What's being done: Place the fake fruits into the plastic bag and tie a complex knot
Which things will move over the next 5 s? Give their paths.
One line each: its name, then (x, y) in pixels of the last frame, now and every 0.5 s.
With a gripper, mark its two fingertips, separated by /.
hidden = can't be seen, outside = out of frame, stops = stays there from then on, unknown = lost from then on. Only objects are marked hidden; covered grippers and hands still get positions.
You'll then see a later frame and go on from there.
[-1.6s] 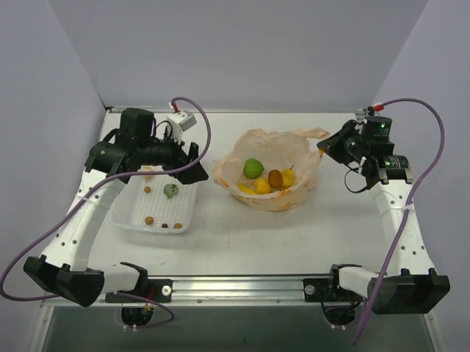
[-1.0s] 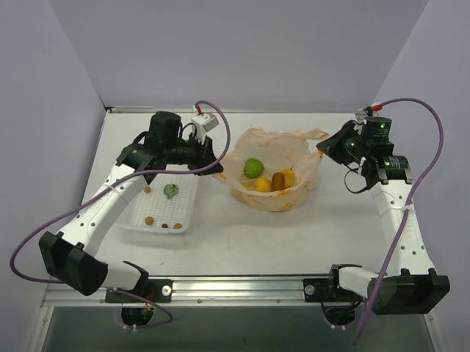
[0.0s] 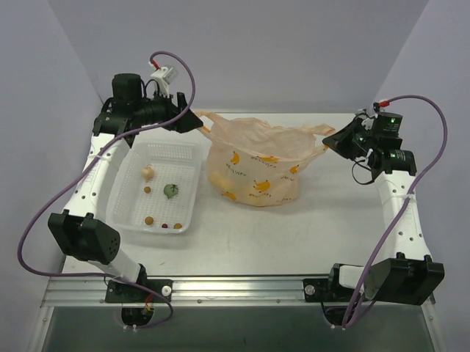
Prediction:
peach plastic bag with banana print: (257, 161) (259, 164) (261, 168) (261, 170) (260, 173) (260, 175) (257, 171) (255, 167) (259, 171) (263, 172) (266, 168)
robot's left gripper: (190, 117)/(203, 123) (229, 135)/(233, 167) (253, 150)/(255, 178) (262, 136)/(264, 164) (270, 143)/(268, 170) (274, 161)/(271, 171) (259, 166)/(259, 166) (253, 150)/(253, 150) (258, 158)/(258, 158) (263, 166)/(263, 166) (256, 157)/(257, 164)
robot's right gripper: (324, 140)/(325, 142) (316, 142)/(318, 143) (312, 161)/(314, 161) (306, 174)/(308, 173) (303, 186)/(304, 184) (301, 190)/(302, 188) (299, 158)/(301, 157) (297, 162)/(319, 147) (287, 170)/(297, 155) (265, 162)/(277, 143) (281, 140)/(282, 140)

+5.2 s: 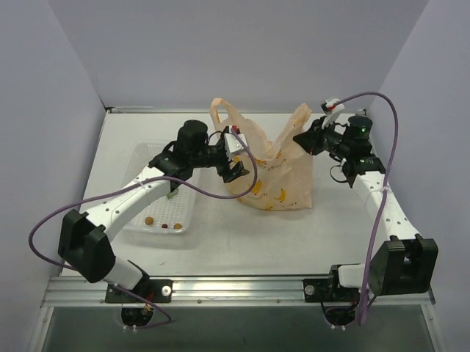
robot's left gripper: (243, 149)/(250, 171) (269, 147)/(272, 175) (273, 148)/(275, 159) (278, 155)/(278, 155) (273, 145)/(275, 163) (262, 155)/(262, 155) (267, 160)/(267, 160) (267, 158)/(267, 158) (275, 169)/(275, 169) (257, 135)/(265, 156) (198, 142)/(214, 157)
robot's right gripper: (294, 137)/(295, 137) (292, 141)/(293, 140) (291, 150)/(292, 148) (281, 165)/(293, 149) (282, 150)/(283, 149) (282, 150)/(283, 148) (280, 141)/(282, 142) (275, 140)/(285, 140) (272, 143)/(280, 145) (275, 150)/(276, 150) (269, 148)/(270, 148)

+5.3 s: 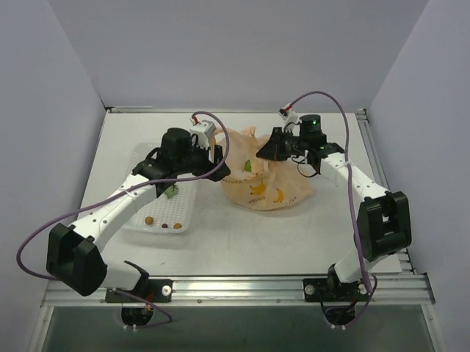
peach plastic bag with banana print: (264, 174) (261, 177) (263, 177) (263, 179) (262, 180) (261, 181) (259, 182) (260, 182) (262, 180) stops
round green fruit: (249, 169) hidden hidden hidden hidden (240, 178) (239, 179) hidden hidden hidden hidden
robot's left gripper: (213, 165)/(230, 171) (225, 152)/(243, 152) (232, 149)/(232, 149) (249, 163)/(249, 163) (249, 164)/(252, 176) (220, 157)/(237, 167) (227, 169)/(232, 172) (256, 147)/(256, 147) (249, 148)/(258, 159) (243, 144)/(257, 154) (239, 143)/(243, 147)
robot's right gripper: (257, 155)/(258, 155) (247, 168)/(249, 168) (264, 163)/(265, 163) (265, 150)/(266, 150) (249, 161)/(250, 160) (249, 163)/(251, 162) (249, 164)/(251, 164) (250, 164)/(251, 163) (251, 161)/(252, 160) (250, 160)/(251, 160) (259, 159)/(260, 159)

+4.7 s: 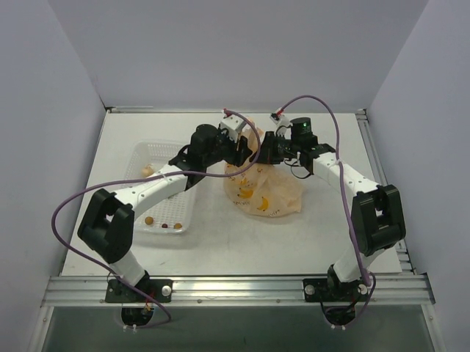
robot's left gripper: (240, 143)/(252, 151) (245, 150)/(245, 150) (251, 162)/(251, 162) (253, 163)/(253, 163) (251, 160)/(251, 170) (250, 149)/(250, 152) (263, 150)/(263, 150) (248, 137)/(250, 145) (231, 116)/(236, 126) (239, 131)/(241, 136) (240, 129)/(241, 134)
robot's right gripper: (250, 160)/(251, 160) (262, 154)/(263, 153) (254, 155)/(256, 151) (252, 166)/(254, 157) (255, 159)/(255, 158) (255, 160)/(255, 158) (251, 165)/(253, 158) (254, 162)/(254, 160) (252, 166)/(252, 164) stops

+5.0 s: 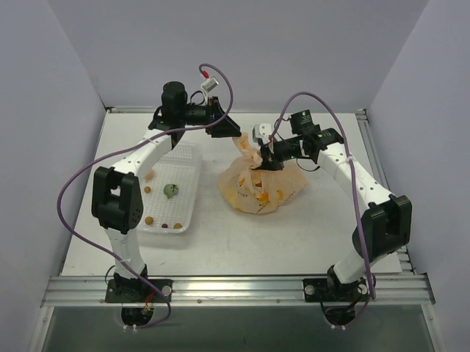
robot's left gripper: (240, 129)/(241, 133) (241, 129)/(241, 134) (240, 137)/(240, 139) (241, 136)/(241, 136) (228, 138)/(228, 138) (239, 162)/(239, 162) (229, 147)/(237, 156) (224, 137)/(229, 156) (228, 145)/(230, 160) (233, 159)/(233, 159) (249, 165)/(249, 165)
robot's right gripper: (251, 168)/(251, 166) (251, 170)/(251, 168) (252, 171)/(252, 168) (253, 170)/(253, 167) (254, 164)/(254, 162) (257, 160)/(258, 160) (257, 164)/(259, 163) (254, 165)/(255, 163) (253, 173)/(254, 171) (254, 170)/(255, 169) (258, 155)/(261, 155)

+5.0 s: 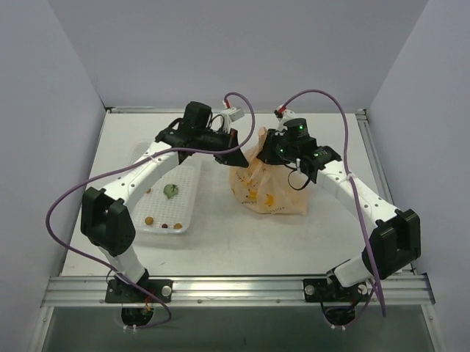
peach plastic bag with banana print: (268, 180) (270, 187) (271, 192) (272, 194) (270, 194) (263, 191) (256, 189) stops
robot's left gripper: (248, 164)/(248, 164) (257, 173)/(257, 173) (263, 172)/(263, 172) (265, 174)/(265, 174) (272, 185)/(272, 185) (270, 161)/(270, 161) (269, 166)/(269, 166) (269, 160)/(269, 160) (269, 161)/(269, 161) (273, 164)/(273, 164) (273, 165)/(273, 165)
robot's right gripper: (258, 155)/(260, 155) (260, 166)/(262, 166) (266, 160)/(279, 164) (287, 159)/(292, 160) (266, 184)/(274, 186) (254, 158)/(261, 161) (249, 167)/(258, 168) (273, 159)/(284, 163) (267, 162)/(271, 163) (247, 174)/(258, 175) (258, 166)/(269, 169)

